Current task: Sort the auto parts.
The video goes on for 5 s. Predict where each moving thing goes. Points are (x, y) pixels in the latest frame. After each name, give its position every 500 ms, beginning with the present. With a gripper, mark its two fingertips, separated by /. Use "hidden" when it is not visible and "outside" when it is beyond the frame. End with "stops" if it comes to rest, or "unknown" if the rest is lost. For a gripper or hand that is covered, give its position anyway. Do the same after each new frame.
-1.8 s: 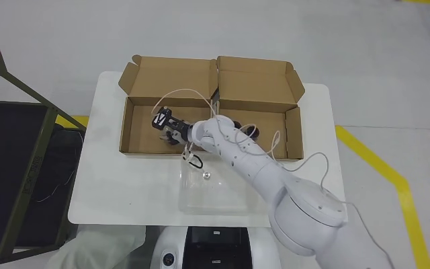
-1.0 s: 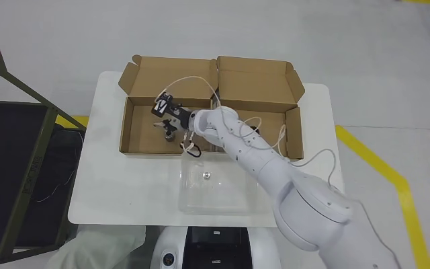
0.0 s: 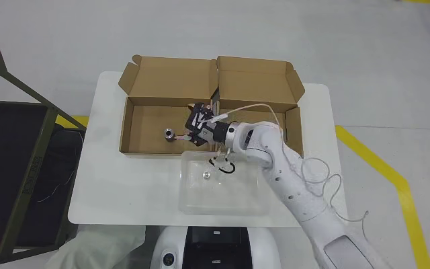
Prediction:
small silver metal part: (207, 176) (207, 176) (207, 176) (207, 176) hidden hidden (206, 173) (203, 165) (200, 150) (201, 134) (200, 130)
robot's right gripper: (176, 140)/(192, 106) (191, 171)/(207, 131) (199, 190)/(210, 147) (203, 193)/(211, 155) (203, 192)/(212, 159) (203, 189)/(211, 161) (204, 173)/(204, 172) (202, 167)/(202, 166) (199, 150)/(199, 148) (200, 133)/(200, 131) (199, 130)/(199, 129)

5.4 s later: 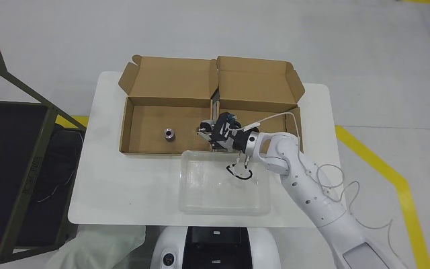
small silver metal part: (200, 130) (200, 130) (200, 119) (193, 117) (189, 123) (187, 128) hidden hidden (185, 134) stops
robot's right gripper: (199, 130)/(199, 129) (199, 130)/(199, 129) (198, 118)/(199, 117) (193, 117)/(193, 116) (188, 120)/(188, 119) (183, 129)/(183, 128) (184, 133)/(184, 132) (181, 141)/(186, 124) (176, 126)/(183, 106) (193, 125)/(209, 94) (218, 141)/(245, 105)

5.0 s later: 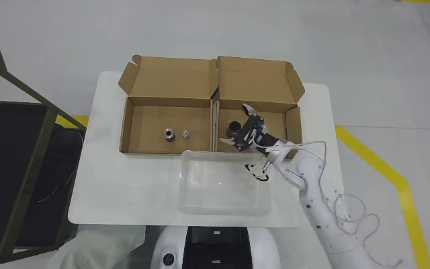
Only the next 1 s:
robot's right gripper: (218, 141)/(245, 105) (234, 146)/(264, 112) (265, 150)/(304, 123)

